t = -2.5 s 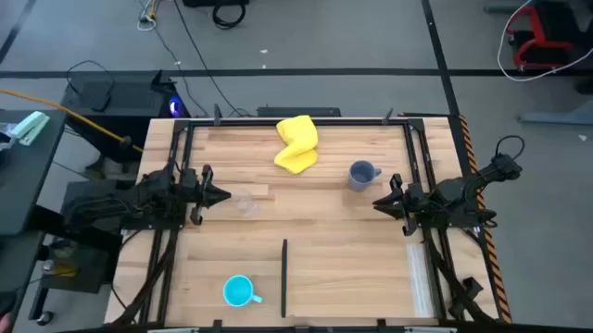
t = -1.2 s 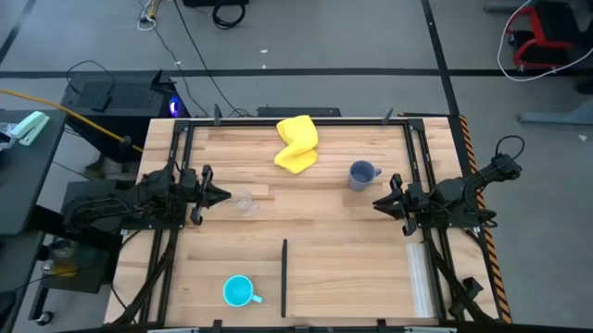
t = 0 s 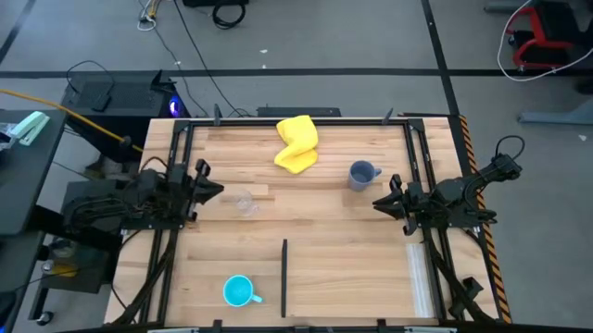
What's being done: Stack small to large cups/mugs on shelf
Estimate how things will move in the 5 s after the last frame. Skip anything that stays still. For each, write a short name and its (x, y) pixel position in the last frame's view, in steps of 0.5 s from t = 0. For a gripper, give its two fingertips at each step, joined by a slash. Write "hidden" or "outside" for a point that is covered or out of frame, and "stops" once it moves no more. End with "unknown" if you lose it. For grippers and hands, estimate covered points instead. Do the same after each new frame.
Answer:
clear plastic cup: (246, 203) (246, 203) (246, 203) (246, 203) (246, 203) (246, 203) (246, 203) (246, 202) (251, 201) (271, 208) (289, 240)
robot's left gripper: (224, 187)/(224, 189) (205, 170)/(205, 172) (214, 153)/(215, 153) (217, 172)/(221, 174) (232, 182)/(238, 186) (233, 190)/(238, 195) (232, 195)/(238, 200) (236, 196)/(236, 196) (249, 189)/(249, 189) (269, 196)/(269, 196) (290, 222)/(290, 222)

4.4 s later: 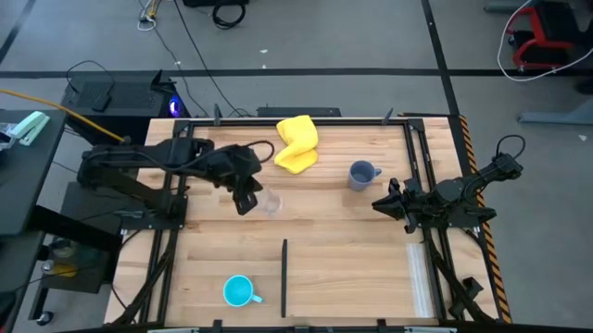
clear plastic cup: (267, 201) (286, 237) (298, 253) (299, 255) stops
robot's left gripper: (263, 190)/(263, 190) (286, 219)/(286, 219) (299, 235)/(299, 235) (302, 249)/(302, 249) (302, 251)/(302, 252) (304, 249)/(303, 254) (307, 240)/(306, 250) (300, 218)/(300, 230) (277, 189)/(279, 201) (246, 177)/(250, 186) (232, 178)/(237, 186)
robot's right gripper: (373, 207)/(372, 204) (373, 207)/(372, 204) (372, 207)/(371, 204) (371, 208)/(370, 205) (371, 209)/(370, 206) (370, 210)/(369, 207) (373, 205)/(372, 202) (376, 203)/(374, 200) (351, 212)/(350, 207) (329, 213)/(330, 204) (313, 231)/(315, 223)

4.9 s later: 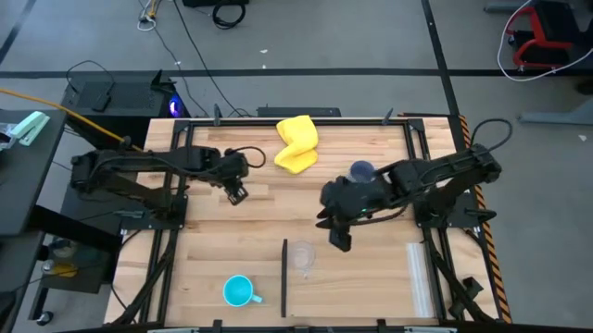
clear plastic cup: (302, 258) (302, 258) (302, 258) (302, 258) (303, 257) (303, 257) (313, 256) (350, 260) (372, 278) (386, 280) (393, 280)
robot's right gripper: (316, 227)/(317, 219) (313, 240)/(314, 232) (314, 253)/(314, 244) (310, 246)/(311, 237) (309, 246)/(310, 238) (308, 246)/(309, 239) (314, 243)/(314, 243) (356, 241)/(356, 241) (377, 261)/(377, 261) (393, 261)/(393, 261) (397, 262)/(397, 262)

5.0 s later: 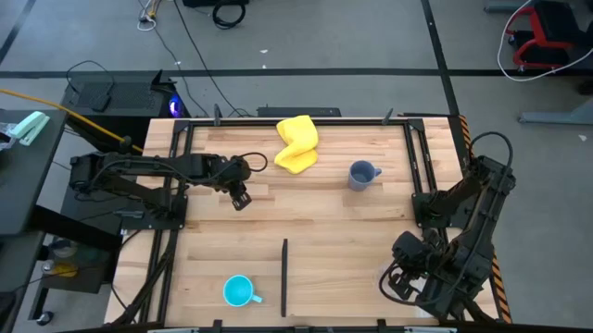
robot's left gripper: (243, 183)/(246, 188) (245, 183)/(247, 188) (245, 183)/(248, 188) (245, 183)/(248, 188) (245, 183)/(248, 188) (246, 182)/(249, 187) (246, 182)/(249, 187) (246, 182)/(249, 187) (246, 182)/(249, 187) (246, 182)/(249, 188) (222, 205)/(224, 210)
robot's right gripper: (397, 262)/(397, 262) (402, 262)/(402, 262) (402, 262)/(403, 261) (406, 263)/(407, 262) (406, 264)/(407, 262) (406, 264)/(408, 262) (405, 265)/(408, 261) (404, 266)/(409, 259) (407, 260)/(412, 254) (405, 246)/(408, 241) (393, 216)/(396, 210)

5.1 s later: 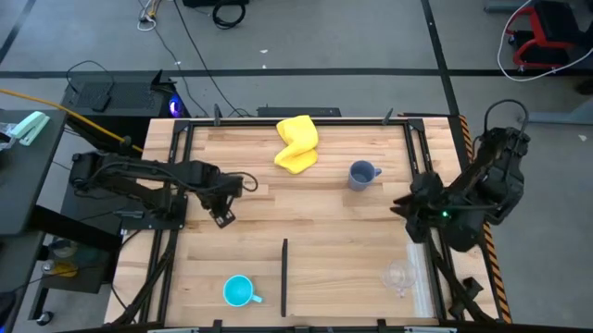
turquoise mug: (240, 291) (240, 291) (240, 291) (240, 291) (239, 290) (232, 287) (242, 269) (270, 253) (293, 254) (302, 263) (304, 272)
robot's left gripper: (218, 209)/(221, 213) (218, 238)/(220, 242) (229, 269)/(231, 273) (229, 276)/(232, 281) (231, 276)/(233, 281) (231, 277)/(231, 278) (234, 250)/(234, 251) (265, 229)/(265, 229) (296, 235)/(296, 235) (302, 247)/(302, 247) (305, 252)/(304, 252)
robot's right gripper: (390, 209)/(393, 203) (386, 189)/(390, 183) (392, 194)/(396, 189) stops

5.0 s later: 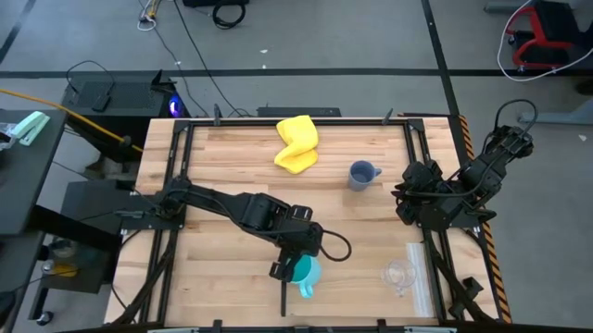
robot's left gripper: (305, 252)/(304, 252) (305, 253)/(305, 254) (308, 256)/(307, 257) (309, 253)/(307, 260) (306, 243)/(303, 251) (270, 193)/(270, 199) (246, 182)/(247, 185) (234, 191)/(235, 193) (238, 195)/(239, 196) stops
robot's right gripper: (392, 194)/(395, 189) (392, 194)/(395, 189) (392, 194)/(395, 189) (392, 194)/(395, 188) (388, 197)/(392, 191) (364, 211)/(366, 205) (334, 227)/(335, 219) (324, 251)/(325, 239) (318, 260)/(319, 248) (315, 259)/(316, 247) (313, 253)/(314, 245)

